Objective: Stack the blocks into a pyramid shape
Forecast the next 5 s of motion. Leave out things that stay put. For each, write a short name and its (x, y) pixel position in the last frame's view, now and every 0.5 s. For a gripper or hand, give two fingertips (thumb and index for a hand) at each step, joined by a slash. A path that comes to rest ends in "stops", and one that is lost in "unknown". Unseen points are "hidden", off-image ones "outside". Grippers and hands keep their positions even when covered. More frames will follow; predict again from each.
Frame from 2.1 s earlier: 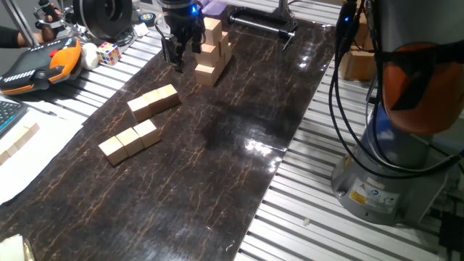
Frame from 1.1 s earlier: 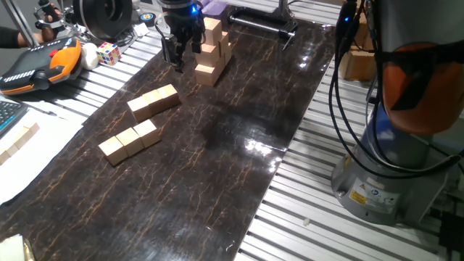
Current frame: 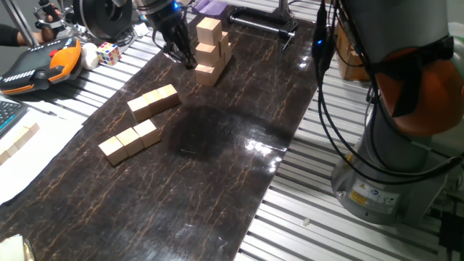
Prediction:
human hand: (51, 19)/(59, 12) (50, 18)/(59, 11) (41, 13)/(51, 8) (29, 8)/(38, 4) (24, 8)/(33, 3) (20, 9)/(30, 3) (20, 9)/(28, 4) (20, 9)/(28, 3) (20, 8)/(28, 3) (17, 6)/(26, 2) (14, 4)/(23, 1)
gripper: (191, 66)/(192, 63) (192, 65)/(192, 65) (191, 65)/(191, 65) (191, 65)/(191, 65) (184, 66)/(184, 66) (171, 67)/(171, 67) (155, 67)/(159, 64) (147, 71)/(162, 62) (145, 70)/(165, 60) stops

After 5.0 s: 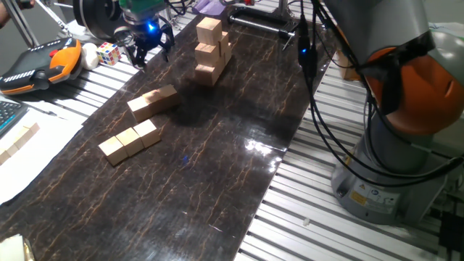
wooden cube: (154, 102) (154, 102) (154, 102) (154, 102) (154, 102) (154, 102) (154, 102) (155, 103) (156, 105) (158, 107) (160, 110)
human hand: (14, 4)/(23, 1) (16, 5)/(24, 1) (17, 6)/(26, 2) (18, 7)/(27, 2) (19, 8)/(28, 3) (21, 8)/(30, 3) (23, 9)/(32, 3) (24, 10)/(34, 3) stops
gripper: (146, 70)/(166, 60) (145, 70)/(166, 60) (144, 74)/(165, 64) (143, 80)/(164, 71) (143, 83)/(164, 74) (144, 86)/(165, 77) (147, 90)/(168, 81) (148, 93)/(169, 83) (149, 95)/(171, 84) (151, 96)/(174, 85) (155, 99)/(177, 88)

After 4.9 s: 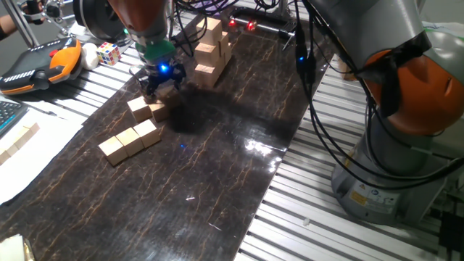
wooden cube: (170, 97) (171, 97) (175, 96) (181, 92) (189, 96) stops
human hand: (27, 12)/(36, 4) (28, 12)/(37, 4) (28, 12)/(38, 4) (31, 14)/(41, 6) (34, 15)/(44, 7) (36, 15)/(46, 7) (37, 15)/(47, 7) (38, 15)/(49, 7) (36, 15)/(47, 7) (32, 12)/(42, 5) (27, 10)/(36, 3)
gripper: (154, 99)/(177, 88) (158, 100)/(179, 90) (165, 99)/(179, 91) (172, 96)/(184, 87) (180, 102)/(189, 90) (185, 102)/(193, 91) (186, 103)/(194, 92) (186, 103)/(194, 92) (185, 102)/(195, 88) (179, 99)/(192, 84) (164, 102)/(182, 87)

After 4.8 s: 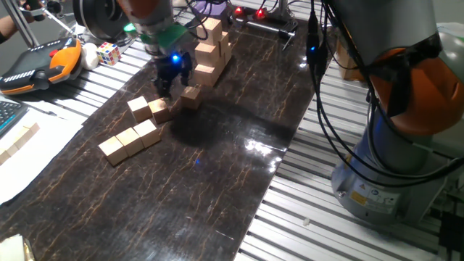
wooden cube: (160, 110) (160, 110) (160, 110) (160, 110) (160, 110) (162, 109) (165, 108) (169, 106) (172, 108) (175, 110) (178, 109)
human hand: (28, 10)/(38, 4) (25, 9)/(35, 3) (22, 9)/(32, 2) (26, 10)/(35, 4) (29, 12)/(38, 5) (30, 12)/(39, 6) (31, 12)/(40, 4) (32, 12)/(41, 4) (34, 14)/(43, 6) (36, 17)/(44, 9) (36, 17)/(45, 9)
gripper: (170, 99)/(186, 85) (157, 106)/(178, 91) (148, 108)/(172, 94) (147, 111)/(172, 97) (147, 113)/(171, 100) (152, 114)/(168, 105) (156, 112)/(171, 106) (160, 108)/(176, 104) (161, 108)/(178, 106) (166, 111)/(182, 111) (169, 109)/(185, 111)

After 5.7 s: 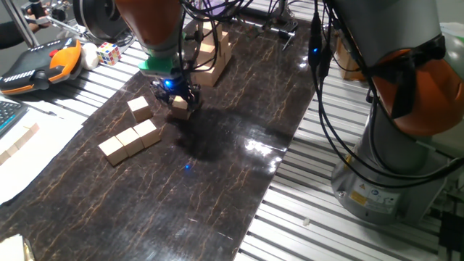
human hand: (38, 17)/(47, 10) (38, 17)/(48, 10) (38, 17)/(48, 10) (39, 17)/(48, 10) (39, 17)/(48, 10) (39, 17)/(48, 10) (36, 16)/(45, 8) (28, 12)/(37, 5) (21, 10)/(30, 4) (19, 10)/(28, 4) (16, 7)/(25, 1)
gripper: (173, 107)/(189, 109) (174, 106)/(190, 109) (173, 105)/(191, 109) (175, 105)/(191, 108) (176, 105)/(192, 108) (174, 104)/(193, 109) (168, 100)/(194, 106) (155, 97)/(183, 100) (141, 89)/(171, 90) (138, 93)/(168, 90) (139, 95)/(168, 88)

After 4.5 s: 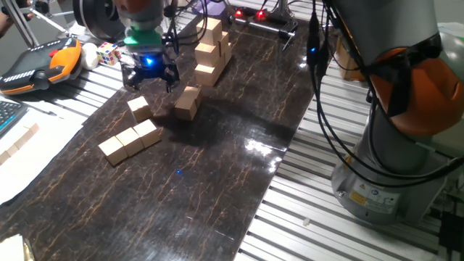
wooden cube: (140, 109) (140, 109) (140, 109) (140, 109) (140, 109) (140, 109) (140, 109) (142, 107) (143, 105) (149, 100) (157, 99)
human hand: (19, 10)/(28, 4) (16, 7)/(25, 1) (16, 7)/(25, 2) (16, 7)/(25, 2) (16, 7)/(25, 1) (14, 5)/(23, 1) (15, 7)/(24, 2) (17, 8)/(25, 2) (18, 8)/(27, 3) (24, 8)/(32, 2) (31, 6)/(40, 1)
gripper: (138, 93)/(168, 90) (139, 95)/(168, 88) (135, 101)/(162, 91) (134, 102)/(160, 93) (134, 103)/(160, 91) (130, 104)/(157, 92) (124, 108)/(151, 97) (127, 111)/(150, 101) (132, 111)/(147, 104) (139, 102)/(156, 96) (147, 100)/(165, 96)

